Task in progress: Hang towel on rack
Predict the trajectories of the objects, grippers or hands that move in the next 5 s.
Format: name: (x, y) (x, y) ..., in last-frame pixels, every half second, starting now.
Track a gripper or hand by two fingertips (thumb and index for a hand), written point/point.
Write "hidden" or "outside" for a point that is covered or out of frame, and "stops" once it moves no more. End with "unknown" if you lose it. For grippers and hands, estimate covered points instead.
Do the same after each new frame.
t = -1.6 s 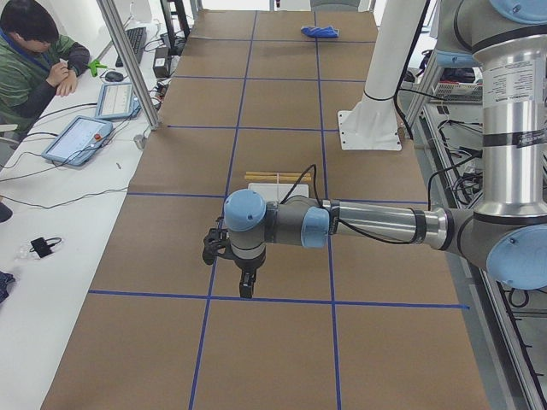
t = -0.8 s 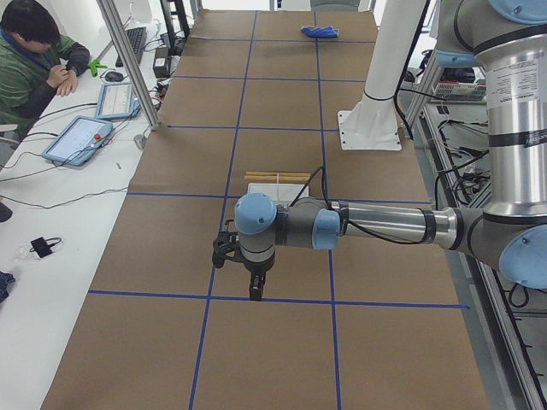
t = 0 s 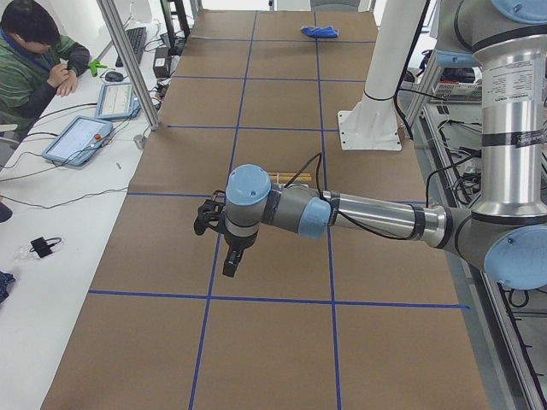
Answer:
blue towel: (320, 32) (320, 32) (320, 32) (320, 32) (320, 32) (320, 32) (320, 32) (320, 32) (314, 32) (286, 28) (257, 25)
robot's left gripper: (233, 273)/(244, 244) (216, 267)/(231, 240) (213, 264)/(228, 238) (212, 262)/(228, 236) (212, 261)/(228, 236) (210, 260)/(226, 234) (209, 259)/(226, 234) (210, 260)/(227, 234) (210, 262)/(227, 236) (210, 261)/(226, 235) (205, 249)/(219, 222)
robot's right gripper: (270, 5)/outside (282, 9)/(279, 2) (298, 15)/(294, 7) (307, 22)/(303, 14) (309, 25)/(305, 19) (307, 27)/(302, 21) (305, 30)/(301, 25) (302, 29)/(302, 29) (297, 29)/(297, 29) (272, 19)/(272, 19) (246, 3)/(246, 3)

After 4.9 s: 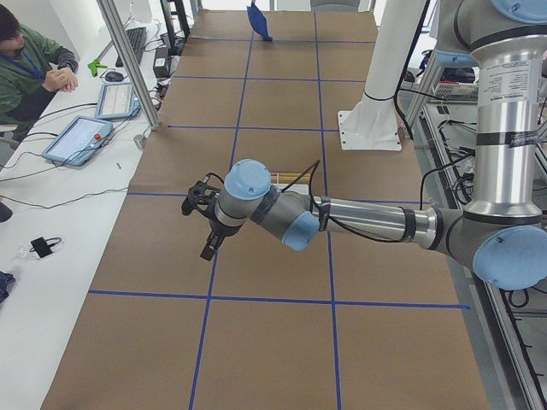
blue towel: (258, 23) (250, 35) (241, 47) (237, 54) hidden hidden hidden hidden (267, 116) stops
stick with green leaf-shaped top: (109, 48) (80, 45) (52, 42) (39, 43) (46, 48) (54, 53) (55, 56) stops
hand on the left: (62, 72)/(68, 80) outside outside outside outside (41, 109)/(44, 114) stops
hand on the right: (65, 78)/(64, 90) (48, 55)/(49, 63) (31, 31)/(34, 36) (28, 26)/(33, 29) (41, 41)/(46, 45) (55, 57)/(60, 61) (59, 63)/(64, 67) (59, 64)/(64, 67) (57, 62)/(62, 65) stops
robot's left gripper: (206, 252)/(221, 226) (200, 217)/(212, 189) (211, 183)/(215, 156) (221, 152)/(219, 126) (234, 122)/(229, 99) (242, 113)/(236, 91) (247, 110)/(240, 89) (253, 109)/(246, 88) (259, 112)/(252, 92) stops
robot's right gripper: (249, 4)/(249, 4) (229, 1)/(229, 1) (230, 17)/(230, 17) (235, 38)/(234, 38) (239, 52)/(239, 52) (254, 76)/(254, 76) (267, 88)/(267, 88) stops

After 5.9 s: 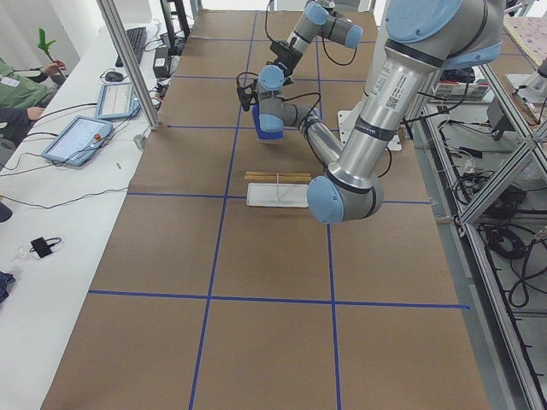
blue towel: (268, 116) (263, 115) (262, 115) (260, 114) (258, 114) (258, 127) (259, 143) (259, 156) (260, 168) (261, 177) hidden
robot's left gripper: (263, 110)/(258, 96) (261, 104)/(260, 103) (261, 104)/(261, 103) (260, 104)/(260, 104) (259, 103)/(259, 103) (256, 108)/(256, 108) (261, 132)/(261, 132) (261, 157)/(261, 156) (260, 176)/(260, 175) (256, 191)/(256, 186) (248, 205)/(248, 182)
robot's right gripper: (268, 92)/(268, 92) (268, 92)/(268, 92) (271, 93)/(268, 91) (282, 89)/(270, 80) (283, 77)/(269, 67) (256, 63)/(246, 53) (235, 49)/(231, 40) (236, 38)/(232, 29) (237, 31)/(232, 21) (237, 28)/(233, 18) (239, 24)/(235, 15)

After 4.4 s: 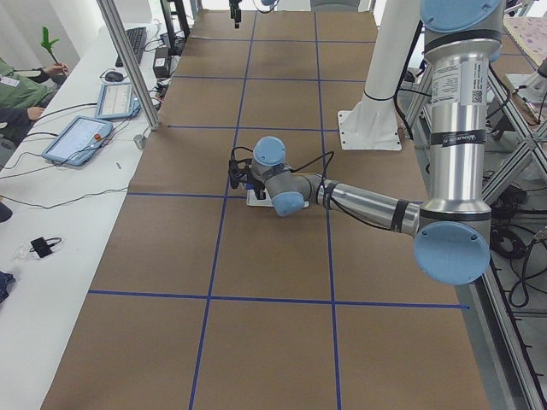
robot's left gripper: (257, 189)/(257, 187) (252, 200)/(250, 181) (237, 223)/(240, 198) (221, 271)/(231, 245) (230, 323)/(237, 292) (243, 334)/(247, 301) (241, 321)/(245, 289) (245, 309)/(249, 277) (244, 303)/(249, 272) stops
robot's right gripper: (237, 29)/(233, 19) (238, 25)/(234, 16) (242, 17)/(238, 8) (253, 9)/outside (265, 8)/outside stops

